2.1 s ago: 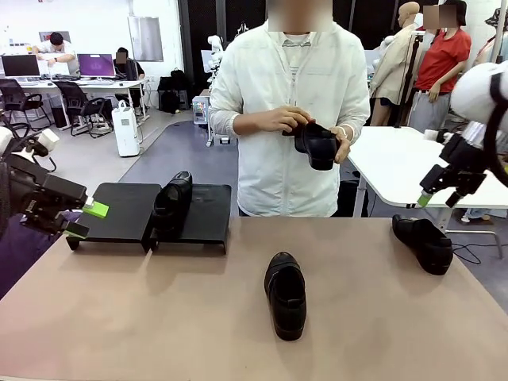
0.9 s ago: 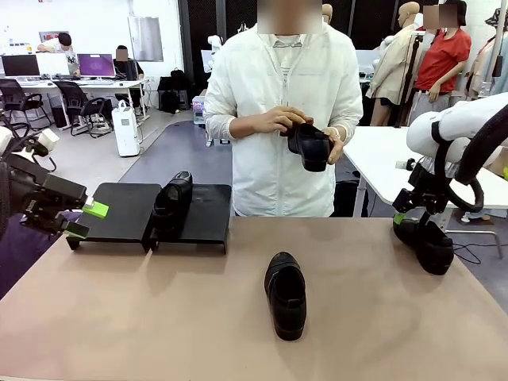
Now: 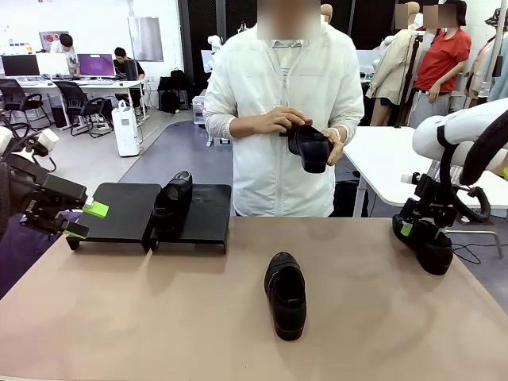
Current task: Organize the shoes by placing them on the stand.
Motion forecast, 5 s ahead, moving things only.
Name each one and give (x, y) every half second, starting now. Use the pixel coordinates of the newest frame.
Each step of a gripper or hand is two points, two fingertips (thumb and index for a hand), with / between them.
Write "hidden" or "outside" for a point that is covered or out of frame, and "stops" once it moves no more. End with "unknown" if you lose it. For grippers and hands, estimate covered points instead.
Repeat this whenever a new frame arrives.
black leather shoe: (424, 244) (424, 244) (424, 243) (425, 237) (447, 217) (478, 238) (479, 242) hidden hidden (495, 240) (406, 241)
black leather shoe: (310, 148) (310, 147) (309, 147) (303, 147) (301, 149) (303, 157) (323, 206) (338, 262) (342, 291) (342, 295) (342, 295)
red-brown shoe brush: (295, 126) (294, 125) (288, 123) (263, 122) (256, 127) (257, 128) (261, 132) (263, 136) (264, 140) (260, 160) hidden
hand on the left: (294, 117)/(307, 121) (292, 117)/(305, 119) (284, 116)/(295, 119) (257, 119)/(267, 127) (251, 127)/(263, 135) (252, 129)/(265, 136) (256, 132)/(268, 139) (256, 136)/(269, 144) (257, 141)/(269, 148) (253, 161)/(264, 169) outside
hand on the right: (322, 133)/(329, 163) (323, 132)/(330, 162) (321, 132)/(329, 162) (314, 132)/(323, 162) (311, 132)/(321, 163) (314, 142)/(325, 172) (338, 196)/(350, 225) (355, 260)/(367, 289) (361, 284)/(372, 307) (345, 246)/(351, 258) outside
robot's right gripper: (431, 237)/(406, 233) (424, 237)/(406, 234) (417, 237)/(412, 236) (419, 233)/(418, 233) (443, 200)/(442, 200) (485, 231)/(483, 231) (481, 233)/(480, 232) outside outside outside (406, 218)/(404, 218)

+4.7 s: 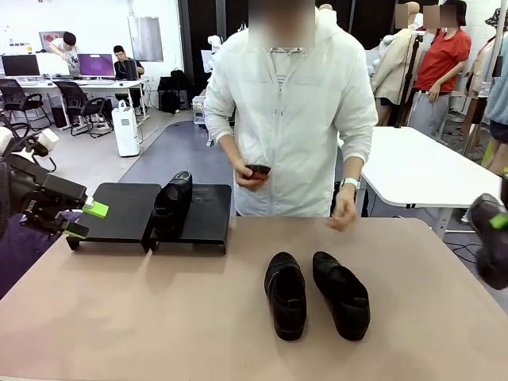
black leather shoe: (495, 240) (346, 242) (263, 249) (253, 253) (236, 286) (228, 299) (224, 305) stops
hand on the left: (251, 173)/(261, 182) outside outside outside outside outside outside outside (240, 216)/(235, 224) stops
hand on the right: (333, 221)/(337, 229) outside outside outside (316, 218)/(321, 226) (320, 218)/(325, 226) stops
robot's right gripper: (493, 226)/(492, 226) (334, 227)/(333, 226) (244, 236)/(243, 236) (245, 237)/(244, 237) (223, 274)/(221, 274) (220, 282)/(219, 282) (222, 284)/(217, 283) (232, 277)/(205, 274) (317, 246)/(279, 232) (425, 248)/(401, 220) (428, 252)/(405, 225)

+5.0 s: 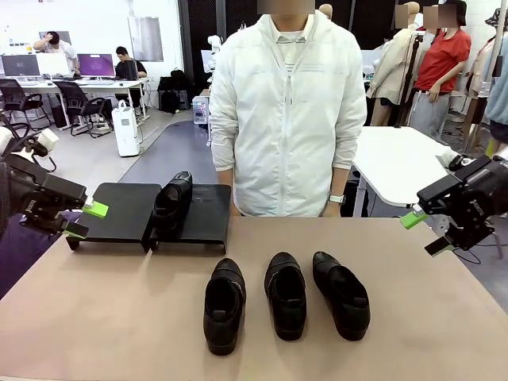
black leather shoe: (225, 307) (225, 307) (225, 307) (225, 307) (225, 307) (225, 307) (225, 307) (225, 307) (221, 307) (219, 308) (213, 290)
robot's left gripper: (104, 213)/(86, 231) (104, 213)/(86, 231) (108, 216)/(90, 232) (222, 253)/(185, 256) (223, 256)/(186, 259) (215, 289)/(176, 299) (216, 305)/(176, 314) (213, 308)/(177, 314) (204, 310)/(188, 312) (201, 310)/(199, 310) (196, 298)/(194, 298)

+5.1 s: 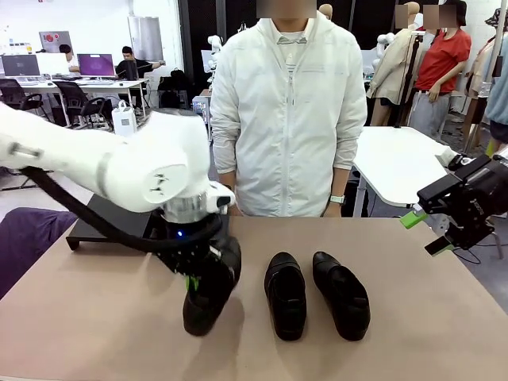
black leather shoe: (212, 286) (197, 235) (202, 228) (196, 187) (206, 175) (206, 187) (205, 196) (203, 204) (202, 210) stops
hand on the left: (241, 216)/(236, 224) (241, 216)/(236, 224) (241, 216)/(236, 224) (240, 216)/(235, 224) (240, 216)/(235, 224) (240, 216)/(235, 224) (240, 216)/(234, 224) (239, 215)/(234, 223) (239, 214)/(234, 222) (241, 213)/(235, 219) (245, 204)/(239, 215)
robot's left gripper: (194, 285)/(192, 285) (175, 240)/(173, 240) (180, 250)/(179, 250) (176, 199)/(174, 199) (190, 187)/(188, 187) (191, 198)/(190, 198) (190, 203)/(189, 204) (194, 198)/(187, 199) (203, 194)/(181, 196) (207, 203)/(175, 205) (169, 262)/(131, 268)

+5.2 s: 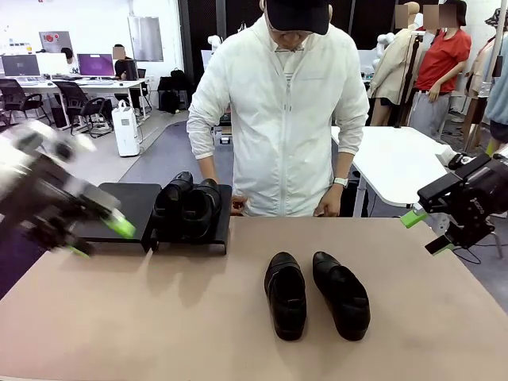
hand on the left: (247, 199)/(241, 213) (249, 206)/(242, 216) (246, 213)/(239, 221) (242, 217)/(236, 224) (239, 217)/(233, 224) (242, 216)/(236, 224) (244, 216)/(238, 224) (246, 215)/(240, 224) (246, 215)/(239, 224) stops
hand on the right: (314, 213)/(324, 217) (314, 214)/(324, 218) (317, 216)/(326, 221) (322, 216)/(328, 224) (325, 217)/(330, 225) outside outside outside outside outside outside
robot's left gripper: (126, 235)/(92, 253) (50, 201)/(30, 232) (72, 203)/(47, 231) stops
robot's right gripper: (429, 251)/(405, 224) (429, 251)/(405, 224) (429, 251)/(405, 224) (429, 251)/(405, 224) (418, 254)/(392, 231) (315, 267)/(276, 263) (320, 266)/(283, 261) (325, 286)/(287, 280) (321, 298)/(284, 292) (310, 299)/(291, 296) (300, 298)/(298, 297)

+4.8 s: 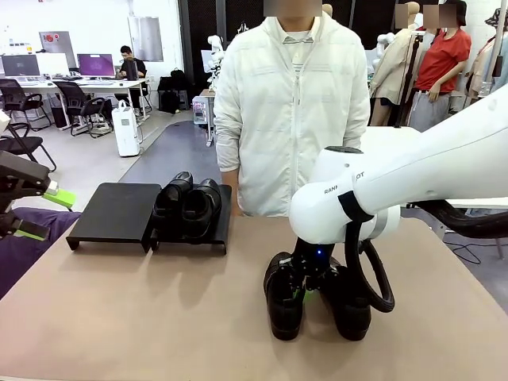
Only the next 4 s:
black leather shoe: (284, 296) (283, 291) (298, 272) (291, 283) (220, 300) (193, 314) stops
robot's right gripper: (303, 299)/(295, 298) (301, 291)/(300, 291) (319, 278)/(317, 278) (310, 287)/(308, 287) (229, 306)/(227, 306) (206, 316)/(204, 315) (209, 312)/(195, 309) (265, 292)/(225, 284) (412, 256)/(379, 231)

